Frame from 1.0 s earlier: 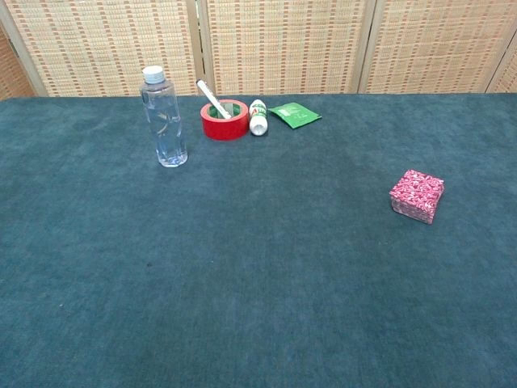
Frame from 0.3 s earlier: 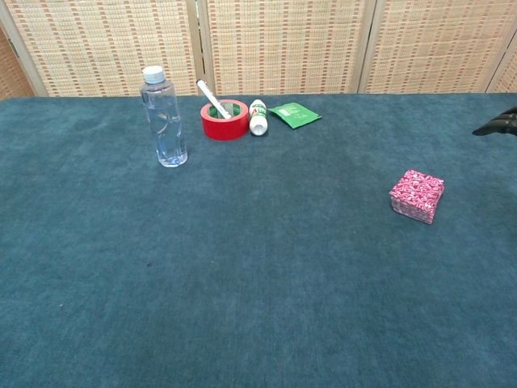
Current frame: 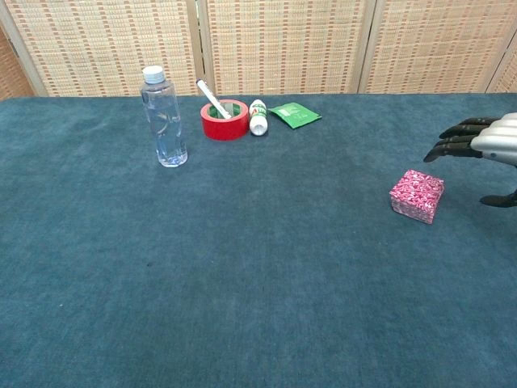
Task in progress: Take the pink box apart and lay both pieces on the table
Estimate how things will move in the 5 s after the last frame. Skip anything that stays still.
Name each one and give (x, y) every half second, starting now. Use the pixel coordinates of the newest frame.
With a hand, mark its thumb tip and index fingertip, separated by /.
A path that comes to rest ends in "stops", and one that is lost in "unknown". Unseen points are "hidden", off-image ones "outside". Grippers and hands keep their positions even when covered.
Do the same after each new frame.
pink patterned box piece: (417, 192) (417, 192) (417, 192) (419, 192) (417, 192) (415, 192) (411, 187) (369, 212) (355, 229) stops
silver and black robot hand: (480, 200)/(424, 161) (447, 209)/(395, 176) (434, 209)/(389, 182) (434, 207)/(395, 186) (432, 207)/(396, 188) (430, 207)/(394, 188) (425, 200)/(387, 180) (386, 224)/(345, 204) (381, 234)/(336, 211) (414, 209)/(349, 170) (443, 209)/(380, 174)

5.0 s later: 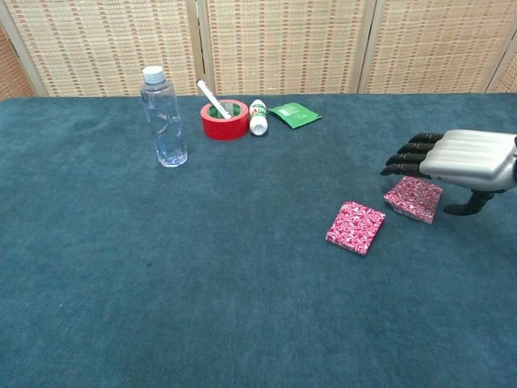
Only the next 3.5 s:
pink patterned box piece: (414, 197) (413, 197) (417, 199) (416, 196) (411, 187) (415, 222) (432, 259) (435, 261)
silver and black robot hand: (443, 209)/(380, 174) (432, 212)/(384, 186) (431, 213)/(393, 192) (429, 209)/(392, 190) (424, 201)/(387, 179) (432, 236)/(386, 214) (454, 267)/(397, 243) (463, 267)/(382, 227)

